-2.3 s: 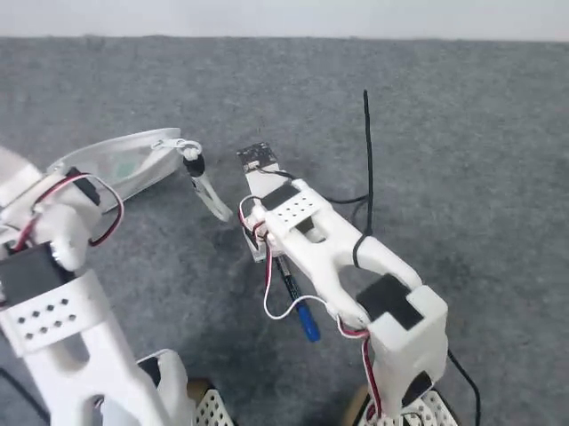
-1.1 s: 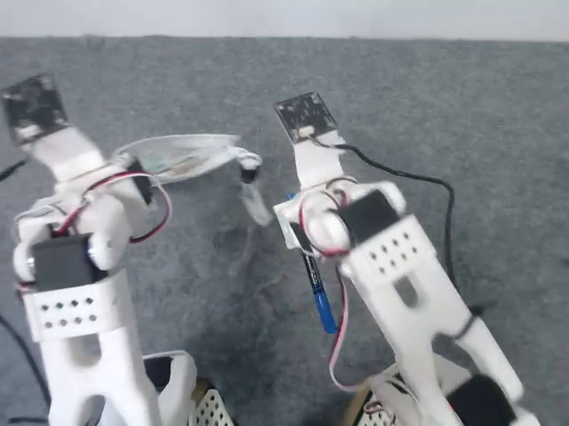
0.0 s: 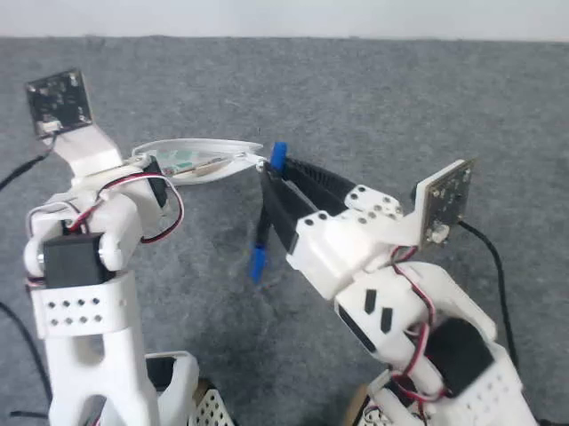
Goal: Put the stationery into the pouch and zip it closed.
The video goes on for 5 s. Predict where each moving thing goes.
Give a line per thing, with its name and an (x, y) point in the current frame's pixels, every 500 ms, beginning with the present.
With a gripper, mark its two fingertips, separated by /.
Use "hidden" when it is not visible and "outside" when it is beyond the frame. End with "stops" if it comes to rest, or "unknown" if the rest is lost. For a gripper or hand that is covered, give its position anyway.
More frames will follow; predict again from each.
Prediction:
blue-capped black marker: (269, 212) (252, 159) (255, 138) (225, 143) (199, 167) (192, 173) (192, 173) (192, 173) (192, 174) (192, 177) (192, 180)
translucent mesh zipper pouch: (194, 162) (194, 162) (194, 163) (194, 164) (194, 164) (194, 164) (194, 164) (194, 164) (194, 165) (196, 171) (198, 177)
right gripper: (265, 164)/(285, 160) (260, 125)/(287, 120) (267, 108)/(292, 105) (237, 118)/(261, 115) (229, 154)/(257, 142) (260, 169)/(300, 144) (257, 178)/(295, 156) (254, 185)/(291, 165) (257, 185)/(291, 167) (251, 208)/(275, 193) (245, 230)/(259, 218)

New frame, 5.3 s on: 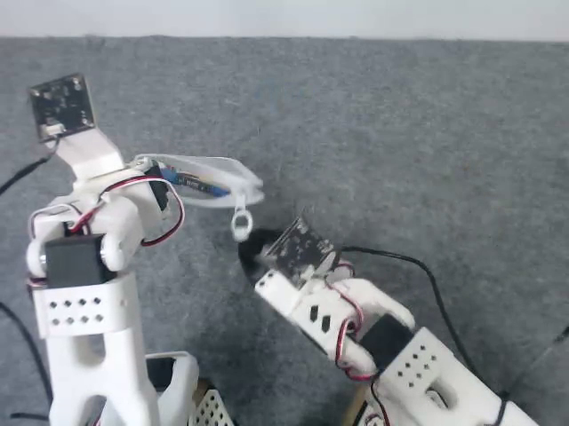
blue-capped black marker: (192, 182) (210, 192) hidden hidden hidden hidden hidden hidden hidden hidden hidden
translucent mesh zipper pouch: (199, 180) (213, 178) (283, 213) (305, 222) (312, 208) (315, 204) (316, 193) (314, 186) (313, 181) (312, 178) (312, 175)
left gripper: (157, 170)/(164, 176) (198, 160)/(206, 166) (248, 170)/(288, 196) (238, 193)/(288, 229) (203, 208)/(256, 262) (235, 206)/(278, 263) (279, 202)/(297, 223) (290, 199)/(299, 209) (292, 195)/(298, 202) stops
right gripper: (241, 244)/(249, 233) (233, 287)/(241, 278) (249, 285)/(258, 278) (272, 266)/(280, 259) (297, 237)/(307, 231) (304, 230)/(315, 224) (308, 226)/(318, 220) (318, 206)/(328, 200) (331, 182)/(340, 177) (349, 170)/(358, 163) (364, 155)/(374, 148)

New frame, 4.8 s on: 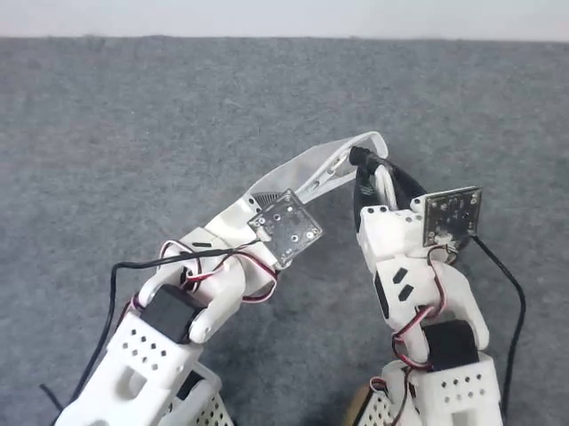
translucent mesh zipper pouch: (312, 177) (311, 173) (312, 173) (314, 175) (316, 190) (318, 214) (319, 237) (320, 247) stops
left gripper: (292, 193)/(298, 201) (292, 193)/(298, 200) (293, 194)/(299, 201) (294, 195)/(300, 202) (288, 198)/(303, 212) (276, 204)/(308, 227) (265, 209)/(312, 242) (251, 206)/(290, 233) (236, 198)/(251, 207) (215, 191)/(221, 193) (196, 187)/(202, 188)
right gripper: (359, 162)/(369, 155) (371, 144)/(380, 138) (409, 138)/(419, 131) (449, 133)/(459, 127) (454, 137)/(465, 133) (441, 149)/(451, 145) (428, 160)/(438, 157) (415, 174)/(423, 171) (400, 189)/(409, 186) (397, 203)/(404, 202) (398, 220)/(405, 221)

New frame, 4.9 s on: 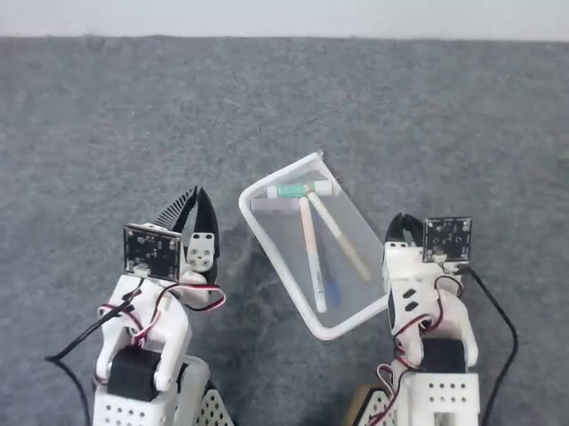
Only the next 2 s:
left gripper: (196, 186)/(202, 187) (196, 188)/(202, 189) (198, 201)/(215, 204) (190, 228)/(250, 239) (194, 252)/(249, 271)
right gripper: (400, 214)/(406, 215) (392, 246)/(399, 244) (387, 281)/(395, 278) stops

